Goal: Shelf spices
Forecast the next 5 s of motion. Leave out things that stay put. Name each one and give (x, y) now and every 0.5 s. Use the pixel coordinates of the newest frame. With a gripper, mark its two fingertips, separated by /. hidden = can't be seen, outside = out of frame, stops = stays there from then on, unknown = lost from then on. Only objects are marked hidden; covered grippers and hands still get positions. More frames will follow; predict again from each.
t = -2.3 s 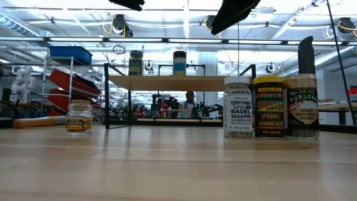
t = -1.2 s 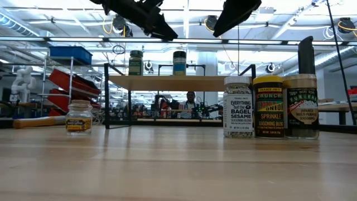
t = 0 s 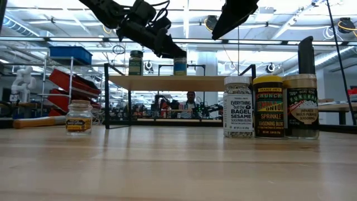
black-capped oregano jar with blue tape: (180, 65) (180, 65) (175, 61) (164, 46) (139, 34) (131, 67) (121, 82) (113, 96) (110, 105) stops
robot's left gripper: (183, 57)/(185, 54) (183, 58)/(185, 55) (181, 54)/(183, 50) (170, 37)/(171, 29) (151, 28)/(149, 15) (143, 56)/(143, 48) (130, 69)/(132, 64) (122, 81)/(124, 77) (123, 90)/(125, 88) (121, 89)/(121, 86) (120, 91)/(119, 88)

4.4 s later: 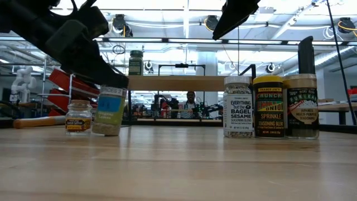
robot's left gripper: (121, 89)/(121, 86) (120, 91)/(119, 88) (123, 67)/(122, 60) (125, 13)/(130, 5) (128, 13)/(131, 8) (125, 36)/(131, 37) (130, 51)/(133, 50) (136, 56)/(140, 53) (141, 61)/(143, 59) (140, 58)/(141, 56) (141, 53)/(142, 49)

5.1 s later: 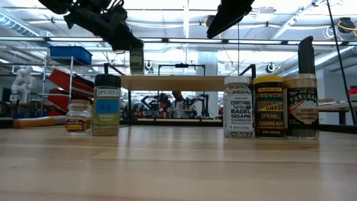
green oregano jar: (137, 57) (139, 35) (137, 21) (143, 22) (153, 41) (155, 55) (148, 67) (155, 79) (155, 93) (154, 101) (154, 103)
robot's left gripper: (141, 48)/(142, 45) (147, 24)/(144, 14) (146, 15)/(142, 1) (154, 11)/outside (165, 32)/(162, 16) (170, 44)/(168, 27) (161, 48)/(160, 32) (166, 65)/(167, 58) (166, 83)/(168, 78) (164, 87)/(166, 85) (164, 88)/(166, 86)
robot's right gripper: (209, 34)/(209, 37) (210, 31)/(209, 35) (223, 2)/(221, 13) (227, 1)/(225, 13) (232, 6)/(230, 17) stops

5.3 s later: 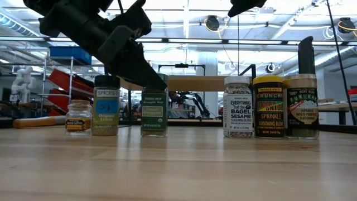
robot's left gripper: (163, 89)/(165, 87) (168, 78)/(169, 75) (160, 44)/(161, 38) (147, 22)/(149, 14) (143, 29)/(144, 22) (136, 37)/(135, 28) (125, 51)/(122, 46) (116, 60)/(113, 55) stops
robot's right gripper: (232, 4)/(230, 15) (230, 1)/(228, 13) outside/(228, 11) (226, 14)/(222, 24) (228, 19)/(222, 30) (231, 18)/(225, 31) (215, 36)/(213, 41) (186, 81)/(186, 82) (174, 79)/(174, 79) (173, 78)/(173, 78) (173, 99)/(173, 99)

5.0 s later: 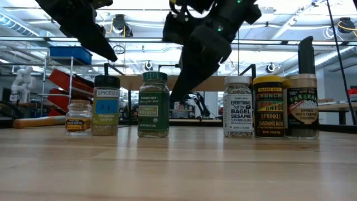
green oregano jar: (153, 104) (146, 104) (142, 104) (137, 104) (133, 104) stops
robot's left gripper: (117, 59)/(113, 53) (118, 58)/(114, 52) (118, 57)/(114, 50) (120, 55)/(116, 48) (122, 50)/(117, 42) (128, 2)/outside (121, 3)/outside (105, 12)/outside (106, 41)/(100, 32) (73, 40)/(61, 24) (62, 68)/(50, 65)
robot's right gripper: (173, 99)/(173, 99) (160, 91)/(160, 91) (162, 93)/(162, 93) (159, 98)/(159, 98) (196, 38)/(196, 38) outside outside (285, 15)/(285, 15) (284, 14)/(284, 14) (280, 10)/(280, 10) (276, 12)/(276, 12)

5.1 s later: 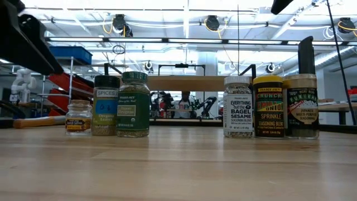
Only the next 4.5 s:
robot's left gripper: (63, 73)/(53, 73) (67, 71)/(59, 76) (78, 73)/(67, 86) (76, 61)/(62, 63) (73, 60)/(58, 50) (77, 77)/(65, 73) (78, 95)/(63, 98) (83, 107)/(67, 110) (86, 110)/(74, 111) (83, 111)/(73, 112)
robot's right gripper: (274, 14)/(274, 14) (271, 14)/(271, 14) (270, 13)/(270, 13) (269, 12)/(269, 12) (269, 11)/(269, 11) (267, 10)/(267, 10) stops

